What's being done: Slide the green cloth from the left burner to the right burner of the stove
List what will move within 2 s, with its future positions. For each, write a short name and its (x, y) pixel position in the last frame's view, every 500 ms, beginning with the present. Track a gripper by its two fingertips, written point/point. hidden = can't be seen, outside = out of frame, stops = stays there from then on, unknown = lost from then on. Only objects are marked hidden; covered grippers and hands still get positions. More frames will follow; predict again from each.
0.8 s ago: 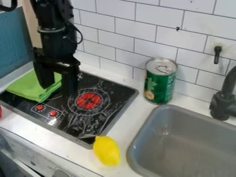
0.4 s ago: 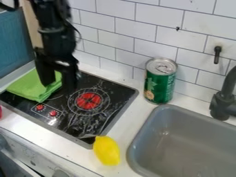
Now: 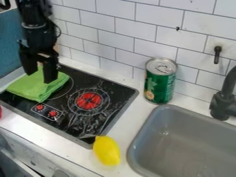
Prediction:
green cloth: (38, 84) (38, 84) (38, 84) (47, 89) (72, 97)
black robot gripper: (32, 74)/(50, 82) (26, 70)/(43, 78) (27, 74)/(43, 82) (38, 84)/(55, 91) (66, 94)/(82, 102)

